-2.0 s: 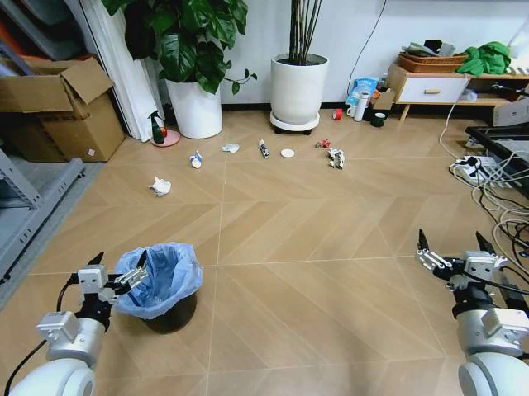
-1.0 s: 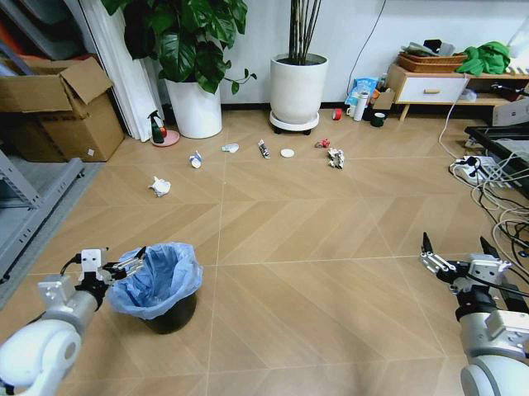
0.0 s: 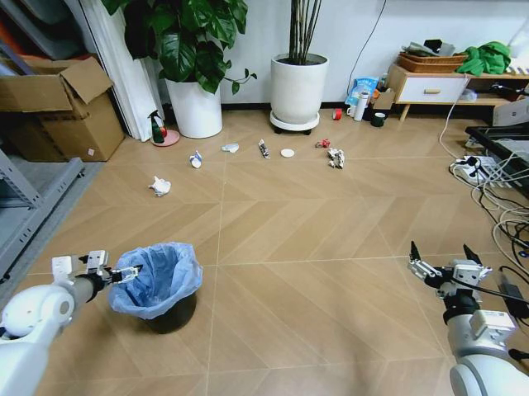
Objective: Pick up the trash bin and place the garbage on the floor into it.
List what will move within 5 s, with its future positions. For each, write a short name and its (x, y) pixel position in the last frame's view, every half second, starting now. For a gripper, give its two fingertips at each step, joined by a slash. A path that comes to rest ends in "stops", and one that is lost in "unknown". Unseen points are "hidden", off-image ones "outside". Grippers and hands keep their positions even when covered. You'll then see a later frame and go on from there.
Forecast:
black trash bin with blue liner: (157, 286) (157, 286) (159, 283) (160, 281) (159, 262) (151, 244) (150, 265) (150, 263) (149, 264) (145, 269) (140, 268)
crumpled white paper: (160, 186) (160, 186) (160, 186) (160, 186) (160, 186) (160, 186) (160, 187) (160, 187) (161, 189) (165, 194) (169, 201)
crushed blue and white paper cup: (196, 160) (196, 160) (196, 160) (196, 160) (196, 160) (196, 160) (196, 160) (196, 161) (197, 162) (200, 165) (206, 172)
light blue face mask: (231, 148) (231, 148) (231, 148) (231, 148) (231, 148) (231, 148) (231, 148) (231, 148) (232, 149) (236, 153) (241, 158)
robot's left gripper: (110, 270)/(139, 267) (115, 273)/(143, 270) (123, 273)/(137, 272) (131, 273)/(131, 273) (129, 256)/(129, 256) (117, 244)/(117, 244) (114, 261)/(114, 261) (113, 260)/(113, 260) (111, 258)/(111, 258) (108, 267)/(108, 267) (101, 268)/(101, 268)
robot's right gripper: (460, 246)/(415, 244) (463, 248)/(417, 245) (465, 247)/(419, 244) (466, 247)/(420, 244) (466, 246)/(420, 241) (472, 243)/(424, 239) stops

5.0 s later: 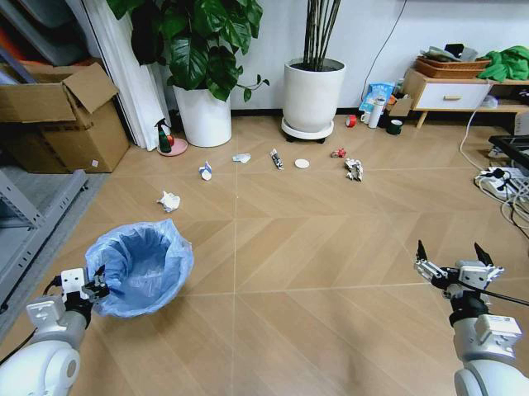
black trash bin with blue liner: (140, 268) (141, 271) (141, 270) (142, 270) (143, 270) (145, 271) (151, 268) (152, 268) (150, 270) stops
crumpled white paper: (169, 201) (177, 215) (200, 229) (212, 245) (225, 261) (239, 280) (242, 285) stops
crushed blue and white paper cup: (206, 172) (213, 181) (236, 192) (248, 203) (261, 215) (274, 228) stops
light blue face mask: (241, 158) (250, 167) (274, 176) (286, 185) (299, 195) (312, 205) (317, 209) stops
robot's left gripper: (101, 268)/(101, 268) (103, 269)/(103, 269) (103, 270)/(103, 270) (107, 268)/(107, 268) (104, 270)/(105, 270) (107, 270)/(107, 270) (115, 265)/(115, 265) (115, 267)/(115, 267) (110, 268)/(110, 268) stops
robot's right gripper: (471, 245)/(422, 243) (470, 245)/(421, 243) (470, 245)/(421, 243) (472, 245)/(423, 243) (471, 246)/(422, 244) (470, 246)/(422, 244) (457, 245)/(413, 244) (400, 236)/(367, 243) (317, 251)/(295, 264) (264, 269)/(245, 285) (258, 271)/(240, 286)

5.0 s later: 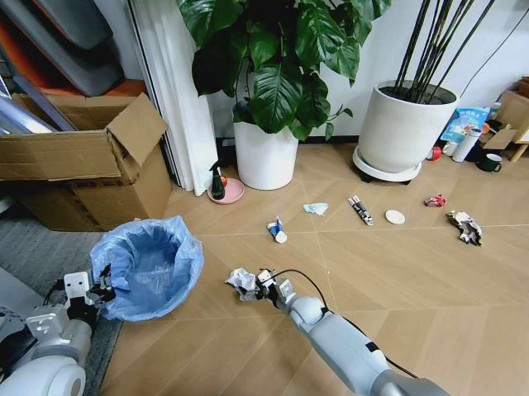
black trash bin with blue liner: (146, 269) (150, 270) (149, 271) (151, 271) (159, 271) (166, 272) (173, 273) (176, 274) (177, 275) (179, 276) (182, 278)
crumpled white paper: (241, 284) (241, 283) (241, 281) (242, 273) (251, 229) (226, 221) (179, 238) (169, 263) (183, 292) stops
robot's left gripper: (107, 267)/(108, 267) (110, 268)/(111, 268) (110, 270)/(110, 270) (111, 269)/(111, 269) (117, 268)/(117, 268) (137, 266)/(137, 266) (145, 266)/(146, 266) stops
robot's right gripper: (258, 271)/(240, 286) (255, 276)/(239, 288) (245, 278)/(238, 284) (248, 279)/(248, 279) (262, 237)/(262, 237) (253, 189)/(253, 189) (176, 231)/(176, 231) (183, 245)/(174, 252) (229, 208)/(203, 221) (329, 203)/(300, 210) (385, 224)/(354, 226)

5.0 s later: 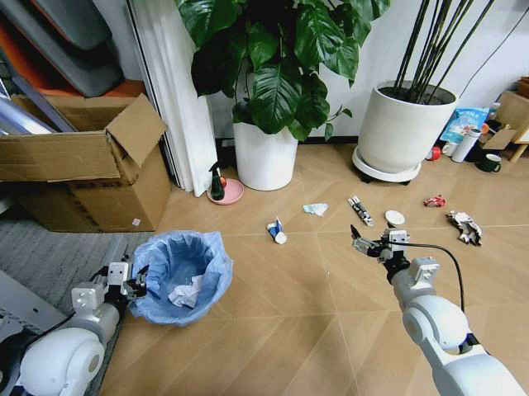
crumpled white paper: (186, 293) (187, 292) (188, 292) (190, 293) (187, 295) (185, 293) (183, 293) (183, 293) (185, 292) (187, 294) (196, 299)
crushed blue and white paper cup: (277, 231) (279, 255) (281, 279) (285, 307) (286, 316) (286, 316) (286, 316) (286, 316) (286, 315) (296, 269) (272, 233)
light blue face mask: (316, 209) (321, 228) (326, 247) (332, 269) (334, 276) stops
robot's left gripper: (146, 267)/(146, 267) (148, 267)/(148, 267) (149, 267)/(149, 267) (150, 268)/(150, 268) (147, 270)/(147, 270) (144, 270)/(144, 270) (143, 270)/(143, 270) (143, 269)/(143, 269) (144, 269)/(144, 269) (144, 269)/(144, 269) (156, 275)/(157, 275)
robot's right gripper: (385, 224)/(354, 226) (386, 226)/(354, 228) (383, 230)/(352, 231) (379, 234)/(349, 237) (335, 262)/(309, 270) (297, 287)/(276, 299) (288, 301)/(266, 312) (286, 307)/(270, 315) (283, 311)/(278, 313) (296, 269)/(295, 269) (273, 212)/(272, 212)

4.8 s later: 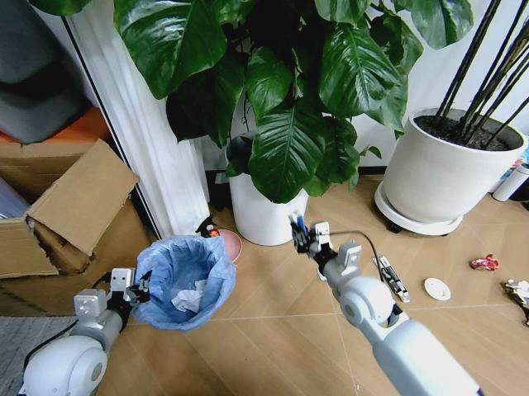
black trash bin with blue liner: (184, 282) (200, 285) (198, 284) (196, 283) (194, 282) (195, 283) (196, 284) (197, 285) (199, 285) stops
crumpled white paper: (189, 297) (205, 302) (203, 301) (201, 301) (200, 303) (199, 304) (200, 304) (201, 305) (203, 306) stops
crushed blue and white paper cup: (300, 232) (229, 235) (215, 244) (202, 258) (193, 287) (191, 293) (192, 293) (193, 294) stops
light blue face mask: (334, 276) (334, 276) (334, 276) (334, 276) (334, 276) (334, 276) (332, 276) (322, 276) (306, 277) (291, 278) (279, 278)
robot's left gripper: (149, 273)/(149, 273) (168, 274)/(168, 274) (167, 272)/(167, 272) (165, 271)/(165, 271) (162, 271)/(162, 271) (160, 271)/(160, 271) (162, 272)/(162, 272) (163, 272)/(163, 272) (165, 273)/(165, 273) stops
robot's right gripper: (294, 223)/(292, 223) (223, 233)/(221, 234) (196, 241)/(194, 242) (208, 240)/(188, 250) (229, 232)/(199, 245) (294, 226)/(266, 238) (336, 245)/(308, 254) (335, 249)/(307, 257) (334, 250)/(306, 259) stops

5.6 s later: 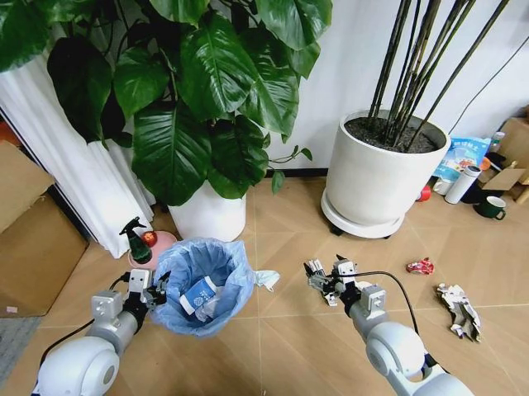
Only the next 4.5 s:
black trash bin with blue liner: (203, 287) (203, 288) (203, 287) (198, 283) (195, 280) (195, 278) (195, 279) stops
crumpled white paper: (207, 307) (208, 308) (207, 306) (204, 302) (202, 299) (201, 297) (202, 298) (202, 298) (201, 300) (201, 303)
crushed blue and white paper cup: (198, 295) (199, 296) (198, 295) (194, 291) (191, 288) (191, 287) (192, 287) (192, 287) (192, 290) (192, 292)
light blue face mask: (265, 279) (266, 284) (267, 295) (267, 295) (267, 295) (267, 294) (265, 293) (263, 292) (267, 285) (274, 272)
robot's left gripper: (168, 273)/(168, 273) (169, 274)/(169, 274) (167, 273)/(167, 273) (161, 270)/(162, 270) (158, 266)/(158, 266) (159, 266)/(159, 266) (160, 267)/(160, 267) (160, 267)/(160, 267) (159, 268)/(160, 268) (163, 273)/(163, 273)
robot's right gripper: (334, 256)/(306, 264) (333, 259)/(305, 268) (330, 263)/(303, 272) (295, 270)/(277, 286) (276, 281)/(260, 300) (275, 285)/(261, 299) (273, 290)/(264, 299) (268, 295)/(268, 295) (270, 290)/(270, 290) (287, 257)/(287, 257)

